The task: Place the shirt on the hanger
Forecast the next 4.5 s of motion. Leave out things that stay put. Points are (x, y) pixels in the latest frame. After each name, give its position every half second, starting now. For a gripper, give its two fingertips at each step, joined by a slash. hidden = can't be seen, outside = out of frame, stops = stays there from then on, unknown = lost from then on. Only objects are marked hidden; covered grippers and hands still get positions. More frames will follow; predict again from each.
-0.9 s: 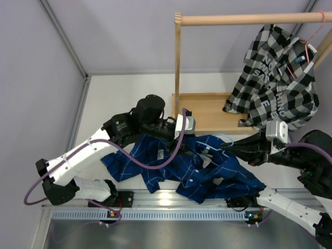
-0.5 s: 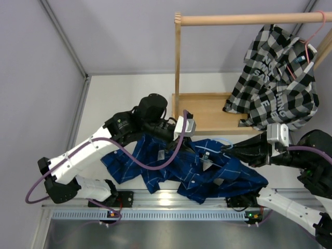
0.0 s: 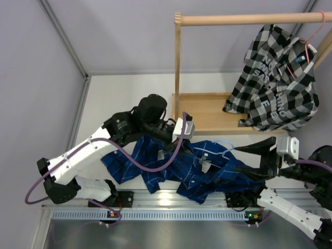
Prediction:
blue plaid shirt: (187, 169) (186, 170) (187, 167) (229, 136) (249, 117) (241, 124) (240, 113) (240, 107) stops
light blue hanger: (211, 157) (209, 159) (212, 154) (271, 112) (275, 87) (241, 88) (247, 59) (250, 49) stops
robot's left gripper: (194, 153)/(194, 154) (191, 156)/(191, 157) (194, 139)/(191, 154) (133, 98)/(152, 113) (133, 130)/(150, 142) (126, 128)/(145, 137) (119, 121)/(140, 121) (109, 123)/(130, 124) (92, 123)/(111, 117) (89, 130)/(109, 125)
robot's right gripper: (230, 164)/(233, 148) (221, 169)/(222, 162) (224, 163)/(224, 162) (270, 126)/(271, 125) (303, 94)/(304, 94) (233, 113)/(234, 113) (243, 68)/(244, 68) (245, 57)/(246, 57) (237, 76)/(260, 76) (255, 126)/(280, 126)

